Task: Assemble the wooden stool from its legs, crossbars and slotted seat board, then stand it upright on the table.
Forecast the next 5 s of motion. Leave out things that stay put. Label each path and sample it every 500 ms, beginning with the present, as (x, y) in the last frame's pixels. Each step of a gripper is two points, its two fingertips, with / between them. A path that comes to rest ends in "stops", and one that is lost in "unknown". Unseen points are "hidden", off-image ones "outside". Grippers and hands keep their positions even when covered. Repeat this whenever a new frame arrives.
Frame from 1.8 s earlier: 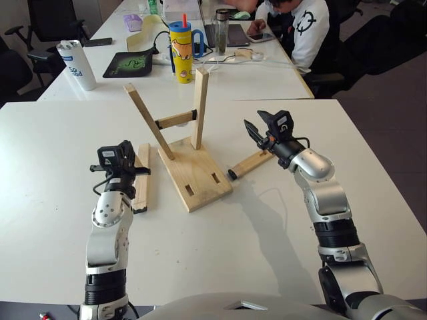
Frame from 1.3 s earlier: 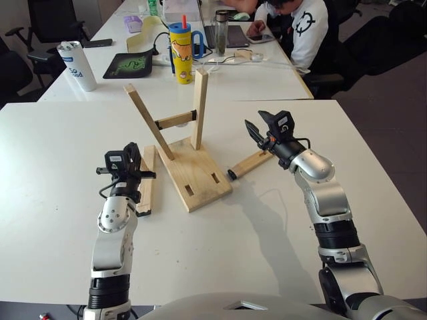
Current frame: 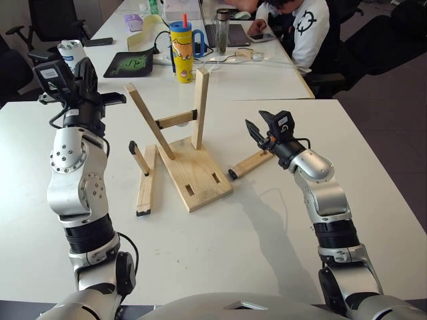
slotted wooden leg: (146, 180) (146, 180) (146, 180) (147, 180) (147, 180) (143, 179) (95, 145) (148, 35) (210, 71) (210, 90) (227, 101)
short wooden crossbar with black ends: (139, 159) (141, 159) (143, 158) (143, 158) (142, 158) (133, 158) (75, 129) (127, 3) (187, 45) (192, 79) (204, 99)
left gripper: (83, 59)/(88, 58) (118, 103)/(123, 102) (95, 84)/(102, 82) (116, 172)/(132, 169) (131, 184)/(151, 182) (133, 191)/(150, 189) (88, 163)/(106, 161) (120, 53)/(156, 69) (178, 95)/(202, 111) (179, 109)/(199, 125) (160, 139)/(179, 153)
right gripper: (246, 119)/(259, 111) (245, 117)/(258, 108) (243, 120)/(256, 111) (245, 120)/(259, 111) (244, 118)/(258, 109) (244, 118)/(258, 109) (250, 103)/(264, 97) (244, 27)/(260, 27) (235, 22)/(254, 26) (243, 27)/(259, 28) (254, 55)/(268, 53)

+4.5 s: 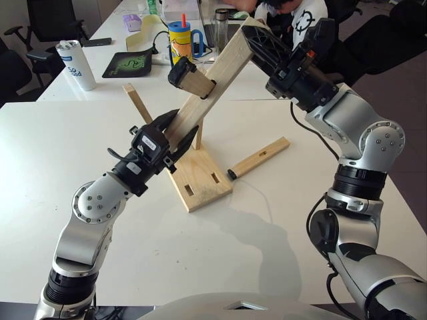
wooden seat board with two legs attached: (187, 153) (187, 153) (188, 152) (190, 150) (194, 148) stops
slotted wooden leg: (210, 90) (227, 101) (236, 125) (242, 140) stops
short wooden crossbar with black ends: (192, 79) (204, 99) (212, 127) (216, 147) (216, 154) (215, 152) (217, 155) stops
slotted wooden leg: (260, 158) (260, 158) (260, 158) (261, 157) (264, 155) (264, 155) (263, 154) (260, 152) (256, 149) (270, 150) (302, 37)
left gripper: (179, 109)/(199, 125) (160, 139)/(179, 153) (158, 156)/(176, 168) (157, 166)/(174, 177) (157, 166)/(174, 177) (156, 165)/(173, 177) (157, 164)/(175, 176) (160, 162)/(177, 173) (162, 159)/(179, 171) (163, 158)/(181, 169) (145, 131)/(164, 136)
right gripper: (243, 27)/(259, 28) (254, 55)/(268, 53) (254, 88)/(268, 87) (253, 111)/(266, 108) (248, 116)/(263, 113) (251, 100)/(267, 97) (268, 65)/(284, 63) (260, 99)/(274, 95) (252, 132)/(264, 126) (261, 151)/(274, 147) (292, 55)/(314, 51)

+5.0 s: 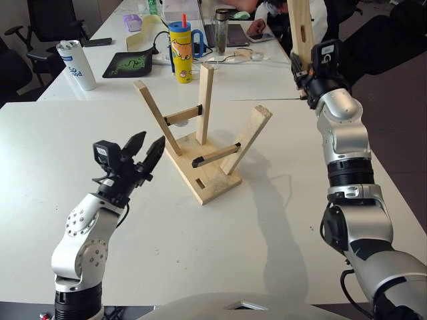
wooden seat board with two legs attached: (195, 148) (195, 148) (195, 148) (195, 148) (195, 148) (195, 148) (195, 148) (194, 145) (215, 124) (207, 124) (207, 125)
slotted wooden leg: (244, 142) (244, 142) (244, 142) (244, 142) (244, 142) (244, 142) (244, 142) (243, 138) (253, 127) (242, 128) (240, 130)
short wooden crossbar with black ends: (217, 155) (217, 155) (217, 155) (217, 155) (217, 155) (217, 155) (217, 155) (216, 151) (225, 129) (214, 130) (212, 131)
slotted wooden leg: (302, 37) (188, 23) (180, 50) (173, 66) (145, 65) (130, 70) (126, 72) (123, 75) (149, 122) (163, 132) (166, 133)
left gripper: (145, 131)/(164, 136) (127, 53)/(148, 43) (118, 29)/(135, 18) (111, 15)/(122, 5) (87, 23)/(95, 16) (73, 32)/(80, 25) (69, 34)/(75, 27) (69, 38)/(74, 31) (111, 102)/(118, 95) (130, 109)/(137, 105) (135, 110)/(143, 105)
right gripper: (292, 55)/(314, 51) (199, 57)/(215, 21) (195, 82)/(207, 48) (191, 96)/(202, 64) (220, 61)/(237, 36) (248, 91)/(264, 80) (247, 113)/(265, 105) (242, 110)/(258, 107) (259, 97)/(274, 100) (249, 99)/(265, 101) (246, 100)/(262, 102)

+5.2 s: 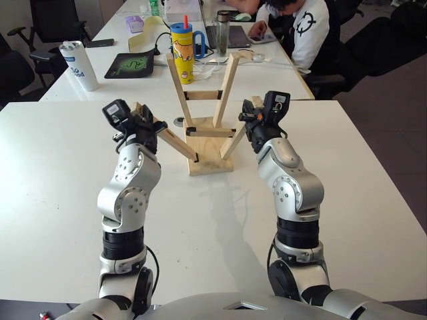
slotted wooden leg: (239, 131) (239, 130) (238, 130) (236, 129) (232, 127) (230, 125) (232, 125) (234, 126) stops
slotted wooden leg: (167, 134) (179, 129) (183, 129) (184, 126) (180, 126) (176, 126) (177, 125) stops
left gripper: (137, 110)/(145, 105) (158, 99)/(167, 96) (166, 96)/(177, 95) (171, 93)/(182, 92) (167, 106)/(182, 106) (159, 106)/(178, 105) outside (161, 81)/(167, 79) (162, 79)/(168, 77) (163, 74)/(169, 72) (166, 73)/(172, 71)
right gripper: (245, 101)/(261, 103) (244, 100)/(260, 101) (243, 99)/(258, 100) (239, 99)/(254, 99) (233, 96)/(247, 96) (230, 94)/(244, 94) (233, 94)/(248, 95) (237, 95)/(252, 96) (238, 95)/(253, 96) (237, 96)/(252, 96) (235, 104)/(254, 101)

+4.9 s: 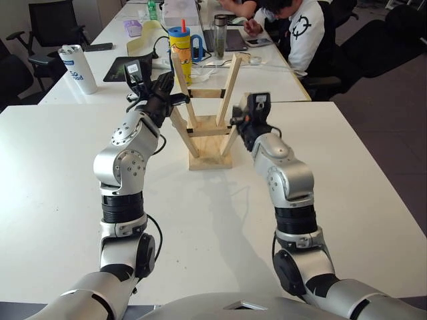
wooden seat board with two legs attached: (209, 123) (209, 121) (209, 120) (212, 119) (215, 119) (216, 118) (215, 120) (215, 126) (209, 127) (189, 127) (188, 127)
slotted wooden leg: (236, 127) (236, 126) (237, 126) (237, 127) (238, 126) (239, 125) (233, 128) (202, 137) (188, 139) (165, 139) (161, 139)
short wooden crossbar with black ends: (209, 131) (209, 129) (209, 129) (209, 128) (210, 127) (212, 126) (206, 126) (182, 128) (170, 128) (147, 128) (145, 128)
slotted wooden leg: (180, 125) (180, 123) (180, 122) (181, 120) (183, 119) (185, 118) (180, 117) (165, 114) (155, 114) (132, 115) (130, 114)
left gripper: (166, 74)/(172, 72) (162, 70)/(168, 68) (160, 74)/(166, 72) outside (161, 32)/(167, 30) (146, 67)/(151, 66) (110, 98)/(115, 97) (93, 105)/(98, 104) stops
right gripper: (235, 107)/(254, 103) (235, 87)/(254, 88) (219, 71)/(238, 67) (212, 63)/(230, 57) (213, 60)/(231, 55) (228, 60)/(245, 56) (266, 61)/(282, 58) (254, 11)/(273, 10) (274, 72)/(288, 66) (228, 99)/(237, 86) (249, 78)/(262, 68)

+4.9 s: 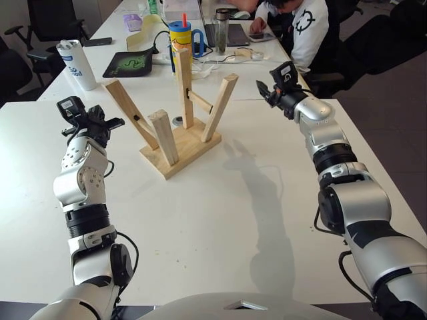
wooden seat board with two legs attached: (189, 127) (182, 129) (188, 133) (196, 138) (206, 144) (211, 147) (217, 149) (218, 150) (221, 151) (224, 146) (225, 139)
slotted wooden leg: (165, 139) (146, 139) (142, 139) (144, 143) (156, 151) (161, 151) (166, 152) (166, 151) (170, 152) (176, 135) (181, 103)
short wooden crossbar with black ends: (147, 128) (135, 126) (140, 123) (146, 124) (157, 131) (164, 131) (171, 132) (174, 131) (177, 131) hidden hidden
slotted wooden leg: (132, 115) (122, 112) (133, 109) (144, 109) (154, 115) (162, 115) (171, 116) (175, 115) (177, 116) (179, 118) (180, 119)
left gripper: (94, 107)/(99, 105) (97, 103)/(102, 102) (98, 107)/(103, 106) (109, 117)/(115, 116) (135, 137)/(141, 136) (145, 156)/(149, 155) (154, 176)/(157, 175) (149, 181)/(152, 180) (157, 181)/(160, 179) (166, 174)/(168, 170) (165, 162)/(167, 155)
right gripper: (257, 81)/(271, 71) (217, 68)/(229, 57) (230, 69)/(243, 60) (237, 92)/(248, 82) (235, 148)/(241, 135) (241, 160)/(246, 152) (247, 172)/(251, 169) (252, 177)/(255, 174) (253, 179)/(256, 176) (258, 173)/(259, 167) (265, 158)/(265, 151)

